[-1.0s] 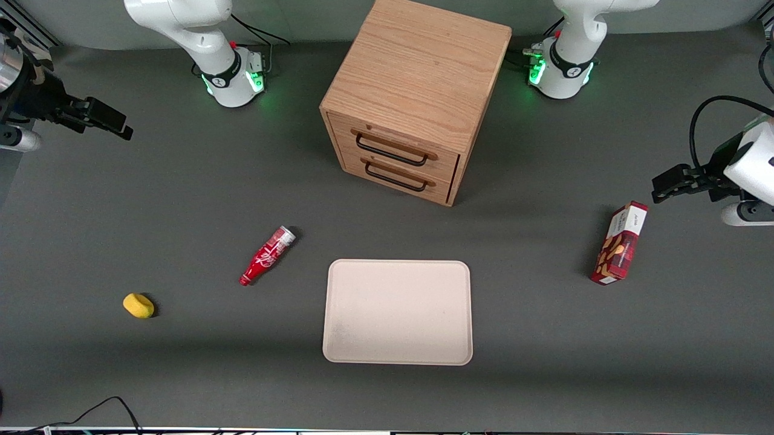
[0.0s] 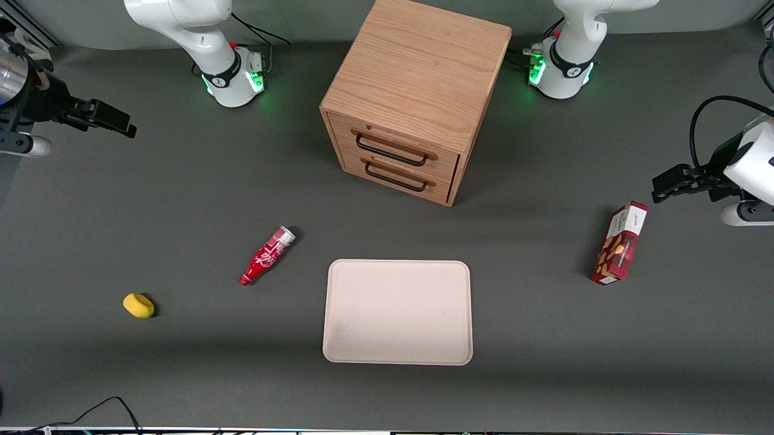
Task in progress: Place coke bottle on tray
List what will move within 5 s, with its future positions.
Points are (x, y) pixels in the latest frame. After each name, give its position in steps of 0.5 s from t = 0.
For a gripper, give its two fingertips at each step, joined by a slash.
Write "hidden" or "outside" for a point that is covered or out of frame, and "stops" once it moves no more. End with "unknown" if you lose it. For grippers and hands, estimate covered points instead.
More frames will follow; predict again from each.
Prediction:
red coke bottle: (269, 254) (269, 254) (269, 254) (269, 254) (269, 254) (269, 254) (268, 253) (261, 246) (217, 225) (259, 235) (320, 281)
gripper: (90, 127)/(133, 133) (115, 149)/(155, 161) (184, 205)/(215, 229) (238, 236)/(263, 260) (254, 240)/(276, 260) (260, 243)/(282, 262) (266, 248)/(279, 259) (260, 242)/(274, 252) (202, 215)/(225, 221) (254, 231)/(277, 232) (316, 278)/(335, 279)

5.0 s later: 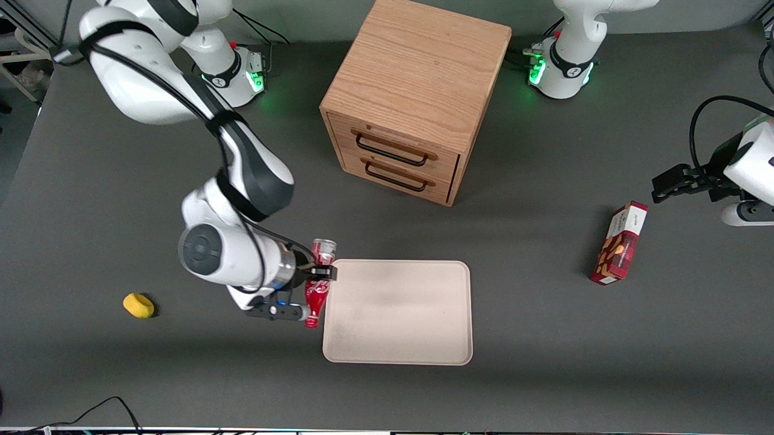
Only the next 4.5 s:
red coke bottle: (319, 280) (335, 295) (341, 296) (343, 297) (344, 297) (346, 297) (348, 297) (351, 297) stops
gripper: (314, 276)/(334, 277) (330, 291)/(348, 292) (335, 293)/(353, 293) (333, 293)/(353, 293) (326, 294)/(357, 293) (326, 294)/(357, 293) (326, 295)/(357, 294) (326, 299)/(359, 297) (253, 271)/(294, 272) (142, 188)/(189, 198)

